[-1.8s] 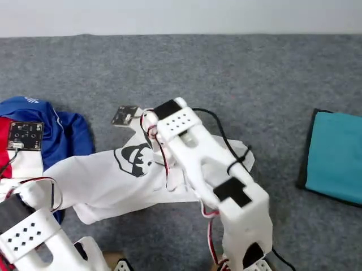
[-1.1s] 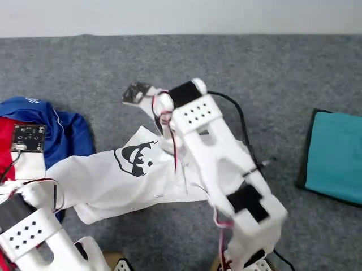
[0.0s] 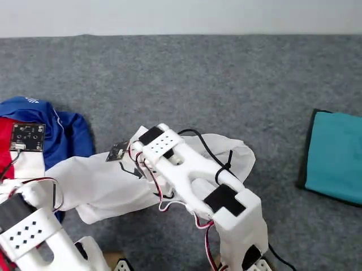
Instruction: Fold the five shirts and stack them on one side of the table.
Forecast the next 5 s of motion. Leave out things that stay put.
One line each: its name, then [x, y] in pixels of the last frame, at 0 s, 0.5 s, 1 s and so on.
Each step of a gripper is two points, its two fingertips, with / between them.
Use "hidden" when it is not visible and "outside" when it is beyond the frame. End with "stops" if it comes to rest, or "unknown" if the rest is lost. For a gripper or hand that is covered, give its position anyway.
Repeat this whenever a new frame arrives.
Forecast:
left gripper: [47, 177]/[50, 178] [47, 177]/[50, 178] [47, 176]/[50, 178] [46, 176]/[50, 177] [44, 174]/[47, 175] [40, 170]/[43, 171] [42, 154]/[46, 155] [51, 161]/[54, 162] [50, 166]/[53, 167] stops
right gripper: [169, 193]/[172, 190] [178, 179]/[181, 176] [182, 171]/[185, 169] [182, 168]/[185, 165] [181, 160]/[183, 158] [177, 146]/[180, 143] [176, 133]/[179, 131] [178, 151]/[181, 148] [181, 159]/[187, 155] [185, 173]/[195, 165] [186, 190]/[196, 181]

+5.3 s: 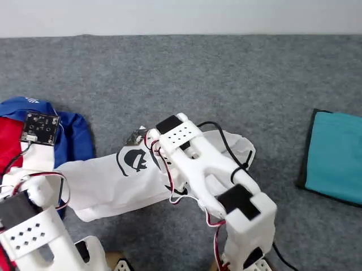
right gripper: [183, 193]/[193, 185] [188, 191]/[197, 184] [194, 190]/[201, 183] [196, 188]/[203, 181] [196, 185]/[204, 178] [195, 193]/[203, 186] [196, 198]/[202, 192] [196, 193]/[199, 189] [195, 182]/[198, 179] [194, 174]/[197, 171] [193, 166]/[196, 163]

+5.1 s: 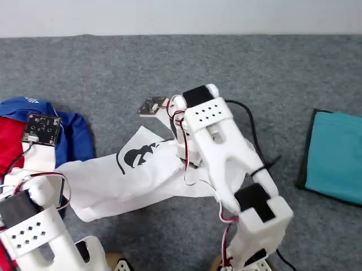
white printed T-shirt: [150, 174] [146, 151] [148, 116] [163, 121] [170, 146] [164, 158] [167, 142] [173, 117] [171, 138] [171, 152] [172, 155]
left gripper: [54, 172]/[57, 173] [26, 123]/[31, 124] [3, 68]/[8, 67] [0, 75]/[0, 74] [7, 102]/[9, 103] [26, 69]/[33, 75] [63, 46]/[69, 49] [96, 34]/[100, 36] [92, 66]/[96, 68] [106, 146]/[110, 148] [106, 191]/[110, 192]
right gripper: [193, 164]/[196, 161] [220, 120]/[224, 118] [283, 74]/[288, 71] [331, 69]/[338, 67] [326, 109]/[334, 108] [283, 102]/[288, 100] [262, 76]/[267, 75] [252, 49]/[256, 47] [251, 82]/[255, 81] [251, 111]/[255, 109] [257, 128]/[261, 126]

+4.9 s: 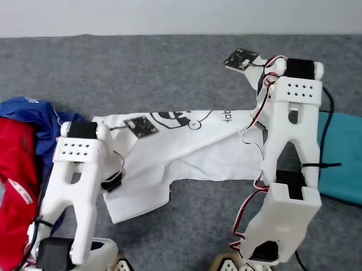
left gripper: [106, 188]/[110, 189] [106, 203]/[110, 204] [103, 200]/[115, 209] [98, 184]/[109, 190] [92, 182]/[101, 189] [93, 181]/[102, 187] [26, 194]/[31, 198] outside outside outside outside
right gripper: [257, 124]/[261, 123] [256, 141]/[260, 139] [255, 142]/[266, 137] [250, 141]/[262, 136] [241, 148]/[253, 144] [219, 162]/[230, 158] [187, 169]/[197, 162] [170, 177]/[179, 169] [164, 186]/[173, 177] [155, 195]/[163, 186] [134, 206]/[139, 194]

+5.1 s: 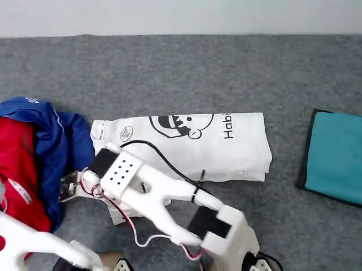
white printed T-shirt: [173, 157] [173, 157] [173, 157] [172, 158] [176, 154] [180, 149] stops
right gripper: [130, 208]/[135, 196] [134, 218]/[136, 205] [133, 220]/[135, 211] [127, 212]/[129, 207] [125, 183]/[127, 179] [130, 154]/[132, 150] [133, 140]/[135, 137] [133, 132]/[136, 129] [134, 126]/[139, 122] [144, 118]/[155, 110] [187, 106]/[199, 101]

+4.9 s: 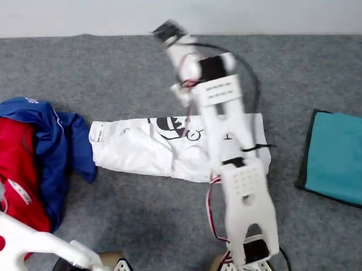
white printed T-shirt: [181, 147] [181, 147] [181, 147] [181, 147] [181, 148] [181, 148] [181, 148] [181, 148] [187, 148] [202, 147] [211, 147]
right gripper: [181, 100]/[193, 95] [209, 129]/[221, 126] [237, 158]/[249, 156] [260, 174]/[273, 174] [262, 162]/[273, 162] [258, 164]/[266, 164] [251, 151]/[260, 150] [247, 153]/[253, 152] [246, 149]/[250, 149] [251, 137]/[255, 137] [255, 129]/[259, 129]

